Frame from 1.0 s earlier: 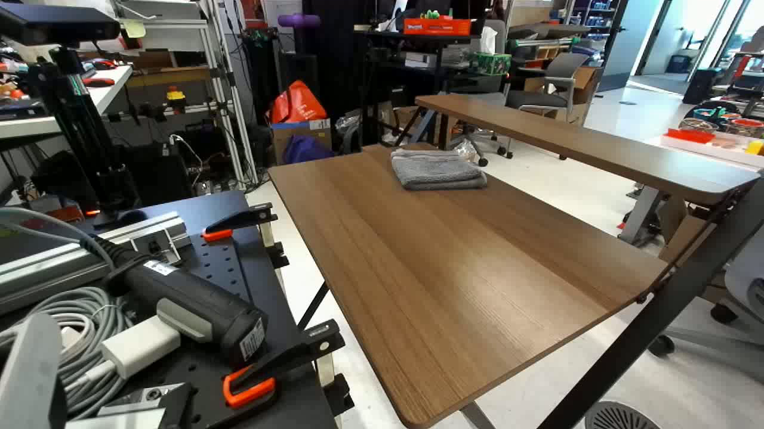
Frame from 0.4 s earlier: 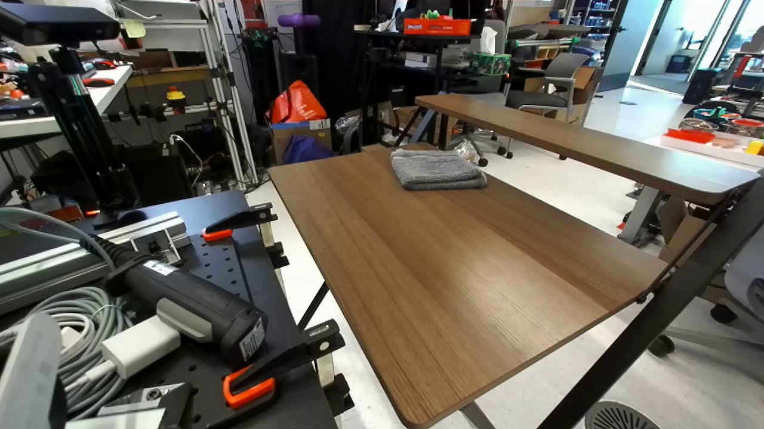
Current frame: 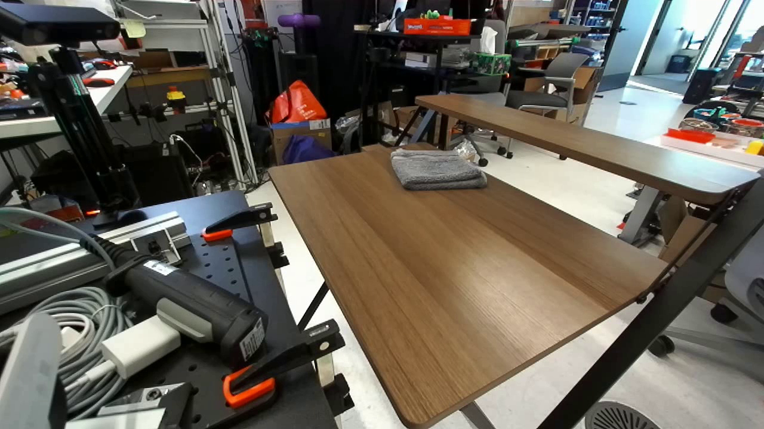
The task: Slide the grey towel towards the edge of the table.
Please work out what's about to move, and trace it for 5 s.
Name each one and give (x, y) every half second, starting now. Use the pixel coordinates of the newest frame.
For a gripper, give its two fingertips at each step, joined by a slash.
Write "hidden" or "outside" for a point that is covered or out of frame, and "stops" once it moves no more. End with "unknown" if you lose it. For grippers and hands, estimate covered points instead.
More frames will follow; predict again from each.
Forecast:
gripper: outside (251, 32)/(237, 12) (320, 64)/(302, 44) (371, 86)/(350, 67) (393, 109)/(371, 93) (416, 122)/(393, 108) (427, 141)/(404, 127) (436, 152)/(413, 139) (439, 163)/(416, 150) (437, 172)/(415, 159) (436, 175)/(413, 161)

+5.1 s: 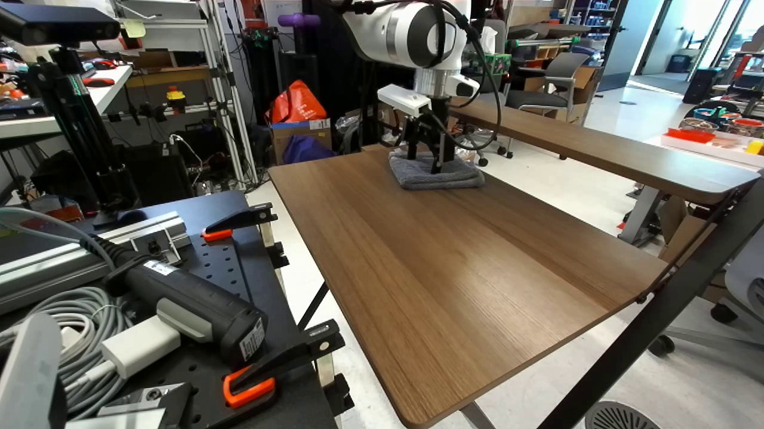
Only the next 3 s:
grey folded towel: (434, 170) (426, 173) (413, 182) (395, 203) (367, 226) (350, 238) (350, 238)
gripper: (435, 175)/(412, 161) (426, 180)/(404, 166) (409, 202)/(390, 183) (391, 222)/(378, 197) (353, 247)/(349, 215) (345, 227)/(342, 194) (338, 180)/(331, 149)

